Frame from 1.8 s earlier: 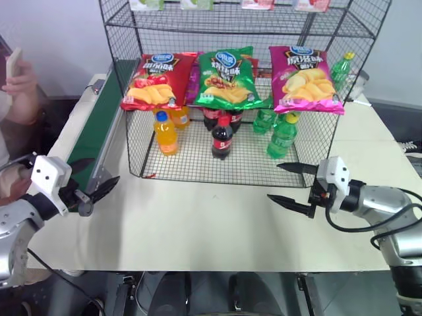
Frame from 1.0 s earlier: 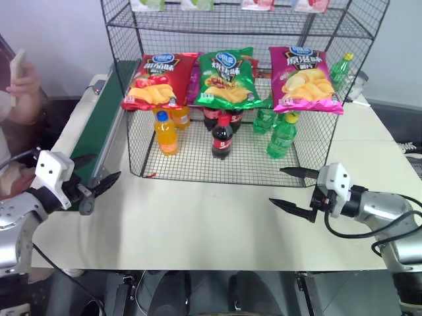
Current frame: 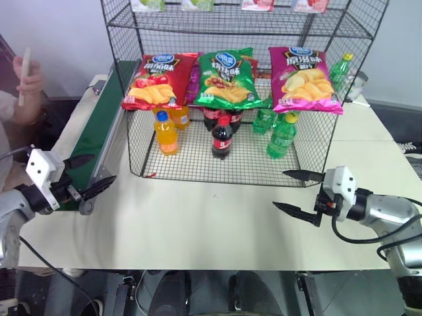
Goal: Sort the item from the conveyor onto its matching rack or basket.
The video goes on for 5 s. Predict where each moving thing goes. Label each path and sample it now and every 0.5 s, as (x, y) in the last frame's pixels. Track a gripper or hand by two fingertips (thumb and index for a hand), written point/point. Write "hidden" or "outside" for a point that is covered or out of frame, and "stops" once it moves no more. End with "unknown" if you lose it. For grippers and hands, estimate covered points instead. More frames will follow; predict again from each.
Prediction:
green chip bag: (228, 80) (228, 80) (227, 80) (213, 87) (134, 81) (45, 48) (77, 61) (110, 75) (112, 84) (106, 93) (98, 108)
left gripper: (95, 155)/(117, 176) (94, 151)/(117, 172) (101, 148)/(123, 169) (107, 146)/(128, 167) (109, 148)/(130, 169) (111, 155)/(130, 175) (109, 156)/(129, 176) (108, 157)/(128, 178) (105, 157)/(126, 178) (97, 157)/(119, 177) (75, 160)/(103, 180)
right gripper: (282, 172)/(272, 202) (281, 175)/(272, 205) (282, 172)/(273, 202) (283, 169)/(273, 199) (282, 168)/(272, 198) (277, 168)/(267, 198) (276, 169)/(266, 199) (274, 169)/(265, 199) (270, 169)/(262, 198) (266, 169)/(259, 198) (253, 173)/(249, 203)
hand on the left: (17, 59)/(30, 62) (27, 53)/(44, 56) (35, 53)/(54, 56) (39, 51)/(60, 53) (38, 47)/(59, 48) outside outside (30, 28)/(45, 24) (28, 30)/(43, 28) (21, 34)/(35, 34) (9, 39)/(22, 39)
hand on the right: outside (190, 97)/(207, 89) (204, 88)/(221, 82) (201, 85)/(219, 80) (116, 64)/(135, 64) (17, 27)/(38, 31) (68, 51)/(84, 48) (119, 75)/(131, 65) (72, 70)/(79, 59) (15, 58)/(18, 49) outside

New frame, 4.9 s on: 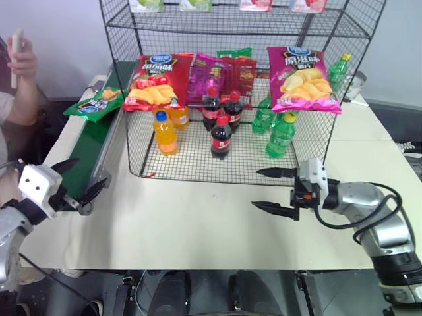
green chip bag: (100, 105) (92, 120) (85, 135) (80, 148) (76, 159) (73, 170) (103, 179) (140, 193) (177, 207) (191, 210) (202, 196)
left gripper: (80, 159)/(107, 178) (55, 166)/(83, 187) (30, 173)/(58, 197) (28, 177)/(52, 197) (43, 179)/(58, 190) (58, 181)/(63, 182) (87, 187)/(93, 191) (122, 196)/(130, 204) (158, 205)/(166, 217) (174, 210)/(181, 218) (167, 193)/(174, 204)
right gripper: (256, 172)/(251, 202) (241, 176)/(239, 208) (226, 181)/(228, 215) (220, 181)/(222, 216) (221, 181)/(222, 215) (222, 180)/(222, 214) (225, 178)/(231, 207) (227, 175)/(243, 199) (229, 172)/(255, 191) (225, 199)/(237, 214) (221, 198)/(224, 206)
hand on the left: (10, 38)/(23, 39) (6, 40)/(15, 39) (2, 41)/(8, 39) (1, 43)/(5, 39) (1, 44)/(6, 40) (1, 45)/(7, 41) (2, 46)/(8, 42) (2, 48)/(9, 44) (2, 50)/(10, 46) stops

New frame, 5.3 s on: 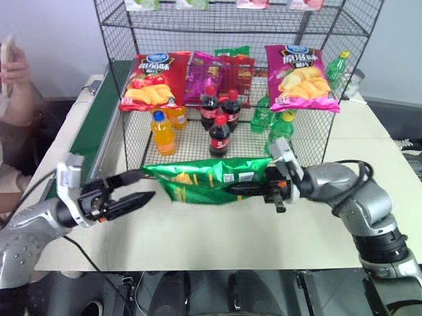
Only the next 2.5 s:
green chip bag: (210, 180) (221, 102) (235, 77) (232, 68) (222, 67) (222, 66)
left gripper: (146, 171)/(156, 192) (129, 138)/(149, 157) (127, 134)/(152, 152) (134, 141)/(159, 158) (139, 142)/(163, 160) (142, 144)/(166, 161)
right gripper: (220, 184)/(222, 190) (240, 107)/(239, 114) (242, 81)/(239, 88) (231, 71)/(231, 78) (222, 66)/(222, 73) (218, 65)/(218, 72)

